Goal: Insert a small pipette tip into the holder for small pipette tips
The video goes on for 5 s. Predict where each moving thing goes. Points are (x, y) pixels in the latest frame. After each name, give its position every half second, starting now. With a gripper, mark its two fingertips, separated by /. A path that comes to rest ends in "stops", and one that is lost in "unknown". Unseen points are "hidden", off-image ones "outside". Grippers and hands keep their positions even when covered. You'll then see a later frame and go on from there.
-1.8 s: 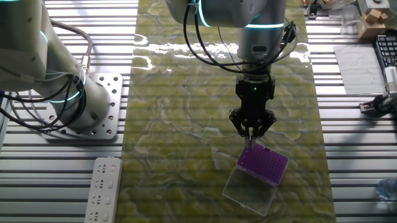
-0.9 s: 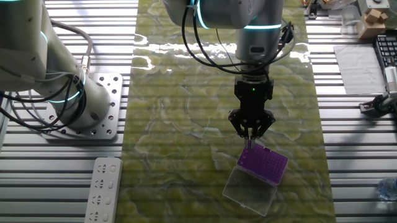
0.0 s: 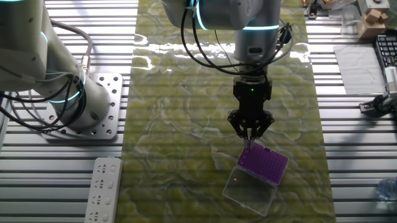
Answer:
gripper: (249, 147)/(250, 147) (249, 147)/(250, 147) (249, 147)/(250, 147) (248, 145)/(249, 145) (248, 145)/(249, 145) (248, 144)/(249, 144) (248, 143)/(249, 143) (243, 142)/(255, 142) (244, 139)/(257, 140) (252, 137)/(252, 137) (260, 129)/(260, 129)

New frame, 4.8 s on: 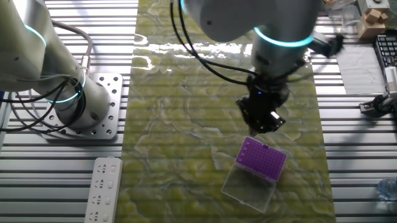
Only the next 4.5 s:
gripper: (255, 133)/(255, 133) (267, 121)/(267, 121) (275, 114)/(275, 114) (276, 113)/(276, 113) (274, 105)/(274, 105) (271, 97)/(271, 97) (277, 89)/(277, 89) (272, 95)/(272, 95) (268, 98)/(268, 98) (268, 98)/(268, 98)

